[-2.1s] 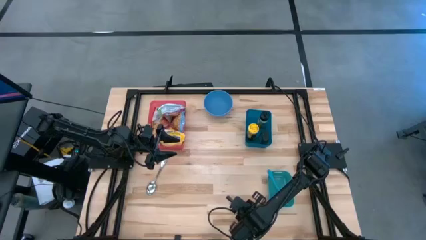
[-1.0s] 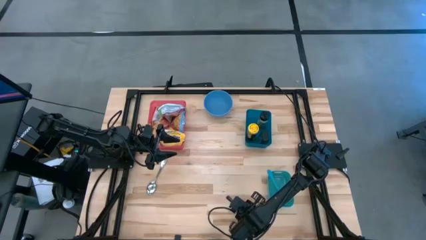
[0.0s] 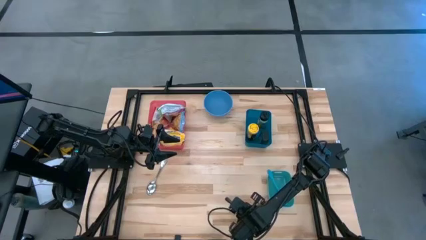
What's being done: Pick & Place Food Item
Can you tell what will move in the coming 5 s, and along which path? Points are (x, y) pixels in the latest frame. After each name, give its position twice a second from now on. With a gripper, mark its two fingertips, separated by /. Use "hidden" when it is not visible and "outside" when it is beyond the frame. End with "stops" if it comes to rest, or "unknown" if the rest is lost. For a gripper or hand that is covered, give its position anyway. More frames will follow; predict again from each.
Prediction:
dark metal spoon: (239, 211) (239, 211) (238, 201) (237, 192) (249, 186) (263, 181) (274, 180) (277, 186) stops
robot's right gripper: (242, 212)/(243, 211) (242, 211)/(242, 211) (236, 208)/(236, 208) (232, 194)/(232, 194) (248, 185)/(248, 185) (263, 179)/(263, 179) (274, 179)/(274, 179) (276, 186)/(276, 186) stops

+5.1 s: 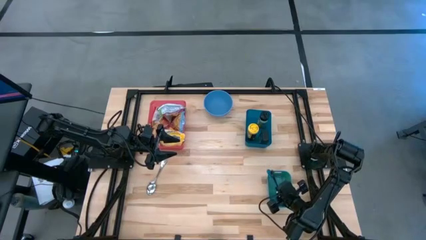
robot's left gripper: (180, 140)/(177, 153) (180, 140)/(177, 153) (180, 140)/(177, 153) (180, 140)/(177, 153) (180, 140)/(177, 153) (180, 140)/(177, 152) (180, 140)/(177, 152) (180, 140)/(177, 152) (178, 138)/(174, 150) (177, 147)/(170, 158) (179, 150)/(178, 155)
robot's right gripper: (276, 188)/(278, 187) (276, 188)/(278, 187) (276, 189)/(278, 187) (257, 179)/(258, 178) (238, 170)/(238, 170) (216, 192)/(216, 192) (209, 186)/(209, 186) (210, 182)/(210, 182) (210, 183)/(210, 183) (211, 179)/(211, 179) (213, 169)/(213, 169)

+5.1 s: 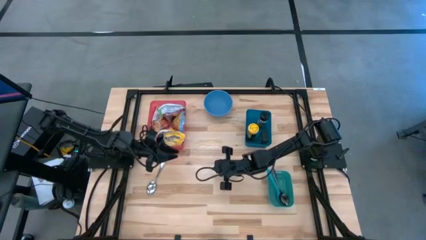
robot's left gripper: (179, 152)/(178, 156) (182, 164)/(182, 165) (178, 167)/(178, 167) (164, 179)/(164, 179) (155, 177)/(155, 177) (157, 176)/(157, 176) (157, 175)/(157, 175) (157, 177)/(157, 177) (154, 176)/(158, 177) stops

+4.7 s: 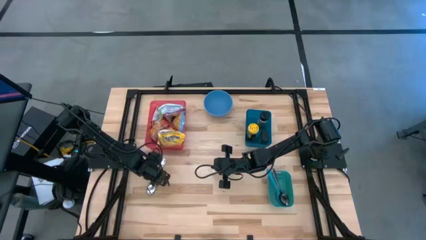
shiny silver spoon: (156, 179) (156, 179) (151, 175) (148, 173) (148, 173) (148, 173) (148, 173) (148, 173) (148, 173) (150, 174) (157, 178)
robot's left gripper: (155, 177)/(160, 179) (153, 177)/(157, 179) (149, 176)/(152, 177) (147, 174)/(149, 175) (146, 174)/(148, 175) (146, 174)/(148, 175) (147, 175)/(148, 175) (147, 175)/(148, 175) (147, 175)/(148, 175) (148, 175)/(148, 175) (157, 179)/(157, 180)

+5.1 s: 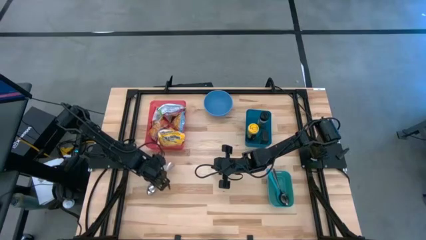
shiny silver spoon: (159, 179) (170, 185) (181, 187) (188, 181) (194, 174) (197, 166) (197, 164) (197, 164) (199, 161) (200, 158) (204, 158)
robot's left gripper: (158, 180)/(158, 181) (169, 187)/(169, 187) (179, 193)/(179, 193) (188, 190)/(188, 190) (194, 176)/(194, 176) (197, 166)/(197, 166) (197, 166)/(197, 167) (197, 166)/(197, 167) (199, 163)/(199, 164) (201, 159)/(201, 159) (204, 161)/(204, 162)
robot's right gripper: (211, 167)/(211, 167) (211, 167)/(211, 167) (212, 167)/(212, 167) (210, 169)/(210, 169) (216, 154)/(216, 154) (223, 157)/(223, 157) (219, 187)/(219, 187) (215, 181)/(215, 181) (220, 167)/(220, 167) (215, 158)/(215, 158) (212, 162)/(212, 157)

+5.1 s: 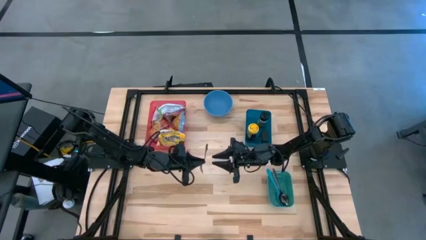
shiny silver spoon: (204, 159) (206, 159) (210, 160) stops
robot's left gripper: (205, 161)/(205, 161) (206, 161)/(206, 161) (211, 163)/(211, 163) (212, 162)/(212, 162) (213, 163)/(213, 164) (214, 163)/(214, 163) (214, 163)/(214, 163) (214, 163)/(214, 163) (213, 162)/(214, 165) (213, 159)/(214, 167) (211, 163)/(212, 171)

